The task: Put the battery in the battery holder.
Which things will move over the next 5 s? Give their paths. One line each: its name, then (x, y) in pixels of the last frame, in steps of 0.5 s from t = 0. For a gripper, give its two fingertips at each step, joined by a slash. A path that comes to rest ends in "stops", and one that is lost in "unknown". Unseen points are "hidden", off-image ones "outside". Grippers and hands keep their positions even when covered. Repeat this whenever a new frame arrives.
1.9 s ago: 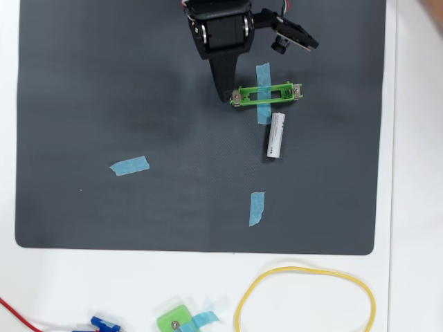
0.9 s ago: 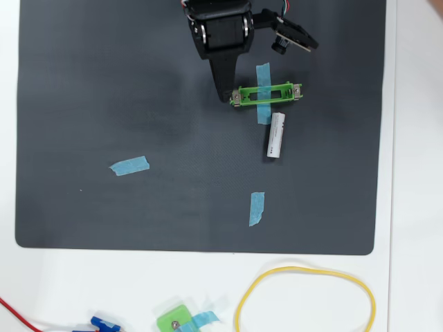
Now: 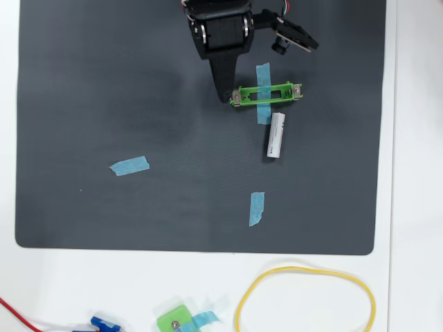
gripper: (224, 105)/(224, 105) (223, 92)/(223, 92) (222, 76)/(222, 76) (266, 54)/(266, 54) (259, 19)/(259, 19) (257, 22)/(257, 22) (275, 42)/(275, 42) (270, 64)/(270, 64) (269, 86)/(269, 86) (268, 89)/(268, 89) (267, 91)/(278, 91)

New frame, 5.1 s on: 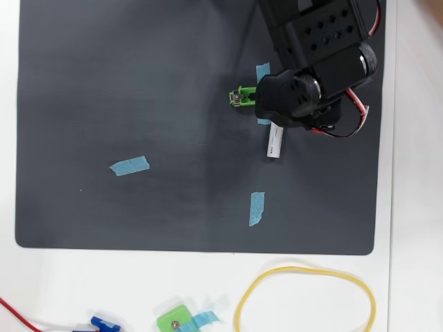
white AA battery: (276, 136) (276, 136) (276, 136) (276, 136) (276, 136) (276, 136) (275, 136) (275, 136) (259, 150) (274, 155) (268, 150)
gripper: (267, 91)/(279, 92) (268, 93)/(288, 95) (264, 100)/(286, 101) (263, 103)/(285, 105) (260, 101)/(281, 103) (260, 101)/(281, 103) (260, 102)/(280, 104) (260, 103)/(266, 104) (257, 117)/(262, 119) (273, 129)/(277, 133) (278, 129)/(279, 134)

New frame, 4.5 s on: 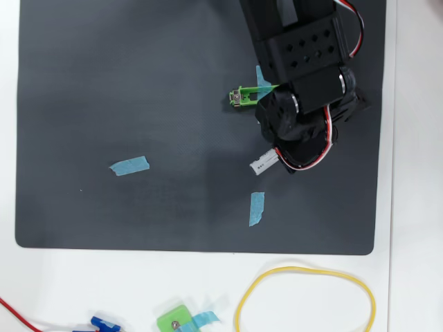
white AA battery: (274, 155) (268, 150) (262, 145) (267, 134) (272, 115) (272, 106) (269, 103) (265, 100) (262, 99) (269, 95) (271, 94)
gripper: (273, 129)/(277, 133) (278, 129)/(279, 134) (271, 122)/(271, 128) (271, 111)/(272, 117) (277, 97)/(278, 102) (273, 83)/(274, 89) (272, 83)/(274, 89) (269, 79)/(271, 84) (265, 75)/(266, 80) (269, 72)/(271, 78) (271, 71)/(273, 76)

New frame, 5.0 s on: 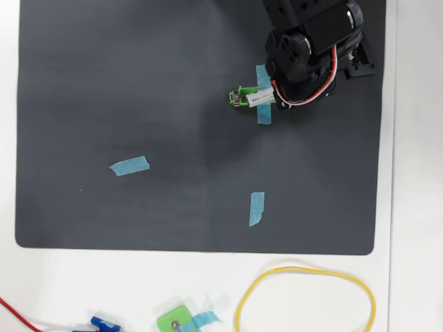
white AA battery: (271, 94) (275, 99) (275, 98) (273, 103) (271, 103) (269, 103) (267, 101) (268, 98) (270, 97) stops
gripper: (271, 71)/(273, 76) (275, 77)/(276, 82) (276, 77)/(277, 82) (276, 83)/(276, 89) (273, 85)/(273, 91) (273, 85)/(273, 91) (269, 79)/(270, 85) (271, 78)/(272, 83) (270, 75)/(271, 81) stops

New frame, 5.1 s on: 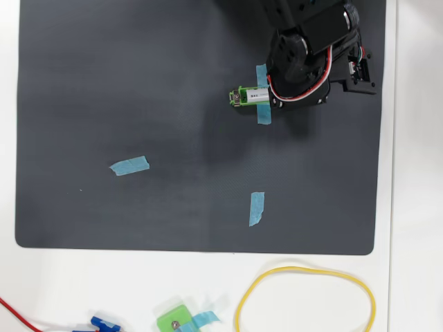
gripper: (272, 73)/(273, 79) (272, 73)/(273, 79) (270, 70)/(271, 77) (270, 69)/(271, 76) (270, 69)/(271, 76) (270, 69)/(271, 75) (270, 69)/(274, 107) (270, 69)/(272, 87) (270, 69)/(271, 73) (272, 68)/(272, 68) (271, 69)/(271, 69)

